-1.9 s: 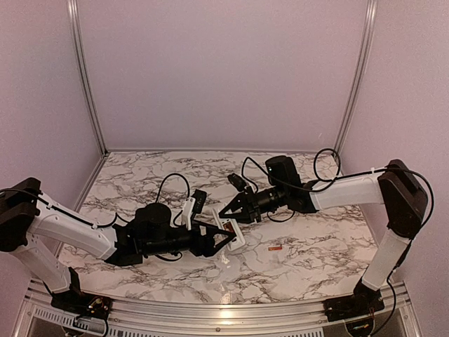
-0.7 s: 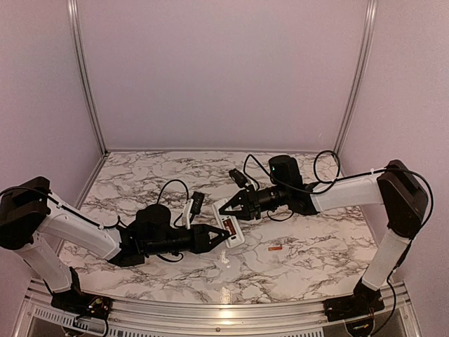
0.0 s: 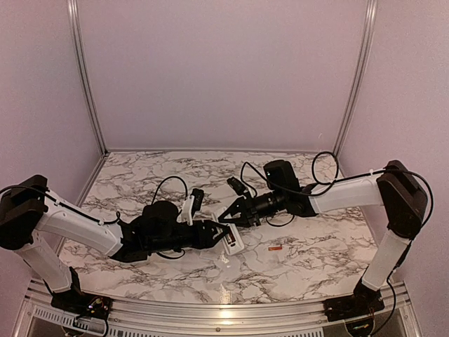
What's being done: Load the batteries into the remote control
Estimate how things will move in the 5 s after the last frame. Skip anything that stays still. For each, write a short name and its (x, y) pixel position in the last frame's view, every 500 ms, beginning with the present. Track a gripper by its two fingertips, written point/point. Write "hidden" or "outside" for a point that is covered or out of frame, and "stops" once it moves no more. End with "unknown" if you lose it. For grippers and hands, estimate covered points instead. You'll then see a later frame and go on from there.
white remote control: (229, 231) (231, 229) (235, 227) (238, 231) (242, 226) (244, 223) (270, 213) (297, 204) (305, 200) (304, 201) (301, 202)
orange battery: (275, 248) (275, 248) (275, 248) (275, 248) (275, 248) (275, 248) (275, 248) (275, 248) (275, 248) (256, 253) (235, 255)
robot's left gripper: (218, 229)/(228, 229) (220, 229)/(232, 229) (222, 228)/(237, 228) (224, 232)/(240, 232) (230, 235)/(245, 234) (229, 234)/(248, 232) (243, 214)/(263, 232) (264, 239)/(272, 257) (274, 242)/(278, 253) (265, 249)/(266, 251) (245, 242)/(245, 244)
robot's right gripper: (219, 220)/(221, 222) (221, 217)/(223, 219) (226, 214)/(228, 216) (229, 218)/(231, 219) (233, 213)/(235, 215) (235, 211)/(238, 212) (273, 195)/(275, 197) (302, 188)/(303, 190) (304, 187)/(305, 189) (303, 188)/(304, 190) (300, 190)/(301, 192)

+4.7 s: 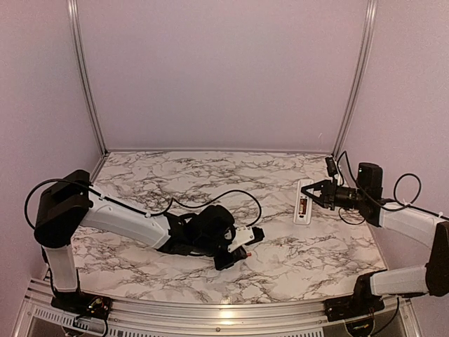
white remote control: (304, 202) (298, 202) (292, 203) (287, 203) (287, 200) (266, 205) (249, 209) (240, 212) stops
orange battery: (246, 256) (225, 255) (205, 255) hidden hidden hidden (217, 202) (240, 205) (239, 206) (239, 208) hidden
robot's left gripper: (245, 254)/(246, 256) (234, 243)/(234, 246) (206, 245)/(207, 247) (184, 256)/(185, 258) (182, 255)/(187, 259) (188, 240)/(190, 241) (221, 206)/(224, 207) (239, 206)/(242, 207) (238, 206)/(240, 206) (236, 207)/(242, 209) (221, 203)/(246, 210)
robot's right gripper: (302, 189)/(303, 191) (296, 191)/(297, 192) (287, 191)/(288, 192) (283, 191)/(284, 192) (283, 188)/(284, 189) (269, 193)/(270, 194) (247, 194)/(248, 196) (239, 198)/(240, 201) stops

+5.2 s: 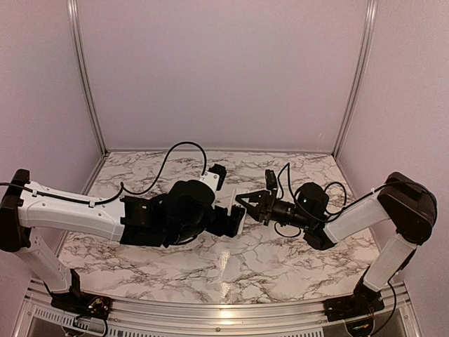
white remote control: (237, 212) (238, 213) (236, 213) (233, 213) (229, 216) (224, 219) (222, 232) (222, 248) stops
orange battery: hidden (239, 213) (235, 212) (231, 213) (227, 219) (224, 222) (222, 235) (222, 251) stops
robot's left gripper: (213, 202)/(244, 212) (219, 216)/(246, 228) (224, 222)/(243, 230) (220, 223)/(234, 231) (216, 227)/(229, 238) (200, 213)/(220, 234) (200, 215)/(205, 234) (215, 235)/(216, 246) (220, 242)/(220, 249) (221, 241)/(221, 248) (224, 242)/(224, 248)
robot's right gripper: (237, 197)/(237, 200) (237, 198)/(237, 200) (237, 197)/(237, 200) (236, 198)/(236, 201) (235, 201)/(235, 204) (230, 204)/(231, 207) (223, 217)/(224, 219) (220, 231)/(220, 233) stops

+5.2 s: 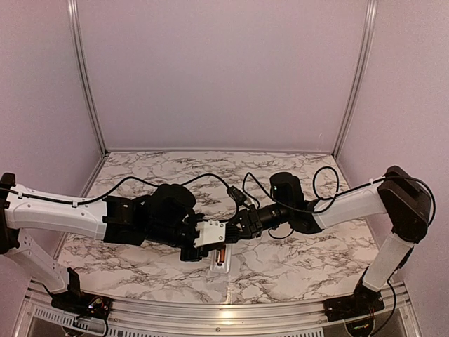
white remote control: (222, 249) (223, 252) (222, 248) (221, 243) (220, 239) (219, 235) (220, 229) (224, 223) (234, 221) stops
orange battery: (222, 254) (223, 257) (222, 253) (221, 248) (220, 244) (218, 239) (220, 233) (224, 228) (233, 225) hidden hidden
robot's left gripper: (224, 244)/(224, 248) (225, 248)/(225, 250) (226, 245)/(226, 247) (224, 236)/(225, 239) (212, 206)/(221, 228) (193, 214)/(213, 233) (205, 226)/(220, 234) (206, 221)/(223, 229) (205, 217)/(228, 231) (224, 217)/(247, 231) (227, 221)/(240, 229)
robot's right gripper: (220, 233)/(221, 234) (220, 235)/(221, 237) (220, 233)/(221, 235) (221, 226)/(221, 228) (219, 228)/(220, 230) (219, 220)/(219, 222) (220, 214)/(221, 215) (224, 209)/(224, 210) (238, 210)/(239, 212) (240, 211)/(241, 213) (241, 206)/(244, 210)

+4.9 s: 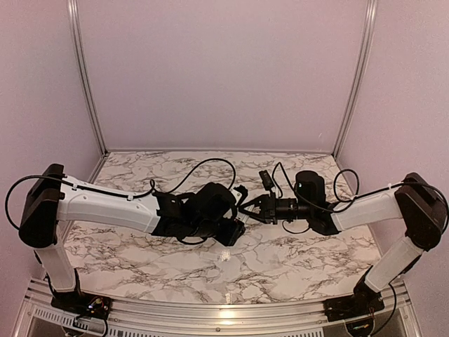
white remote control: (237, 222) (229, 222) (221, 231) (216, 230) stops
white battery cover: (210, 256) (210, 256) (210, 256) (210, 256) (210, 256) hidden hidden hidden (226, 226) (228, 234) (224, 248)
robot's left gripper: (229, 222)/(243, 230) (213, 219)/(223, 229) (213, 230)/(219, 242) (210, 224)/(218, 242) (190, 201)/(205, 218) (210, 238)/(223, 245) (217, 250)/(225, 254) (220, 256)/(222, 257) (224, 235)/(224, 235) (226, 235)/(226, 235) (215, 247)/(215, 247)
robot's right gripper: (240, 208)/(241, 210) (261, 195)/(266, 202) (286, 176)/(297, 176) (282, 189)/(294, 187) (252, 223)/(260, 216) (261, 215)/(270, 211) (264, 216)/(272, 212) (265, 216)/(272, 213) (261, 213)/(267, 209) (257, 222)/(250, 208) (252, 239)/(241, 222)

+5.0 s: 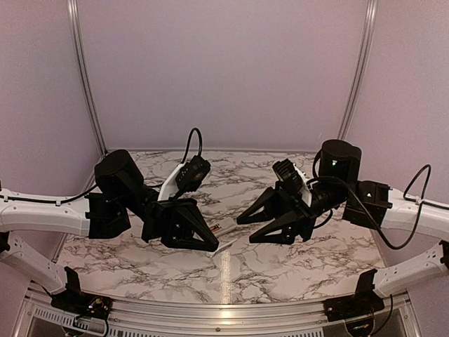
white battery cover: (224, 248) (225, 246) (220, 243) (211, 240) (211, 241) (210, 244) hidden hidden (204, 241) (209, 232) (207, 219)
robot's left gripper: (215, 247)/(215, 247) (214, 247)/(214, 247) (222, 241)/(206, 249) (194, 169)/(196, 196) (190, 215)/(194, 247) (200, 235)/(199, 257) (208, 242)/(207, 251) (205, 234)/(207, 242) (202, 230)/(206, 236) (205, 227)/(209, 232) (200, 212)/(204, 217)
robot's right gripper: (250, 240)/(239, 223) (236, 249)/(228, 237) (234, 249)/(233, 248) (221, 235)/(221, 235) (221, 243)/(221, 243) (221, 246)/(221, 246) (221, 247)/(221, 247) (241, 208)/(244, 209) (247, 199)/(253, 199) (254, 197)/(260, 199) (246, 204)/(251, 206)

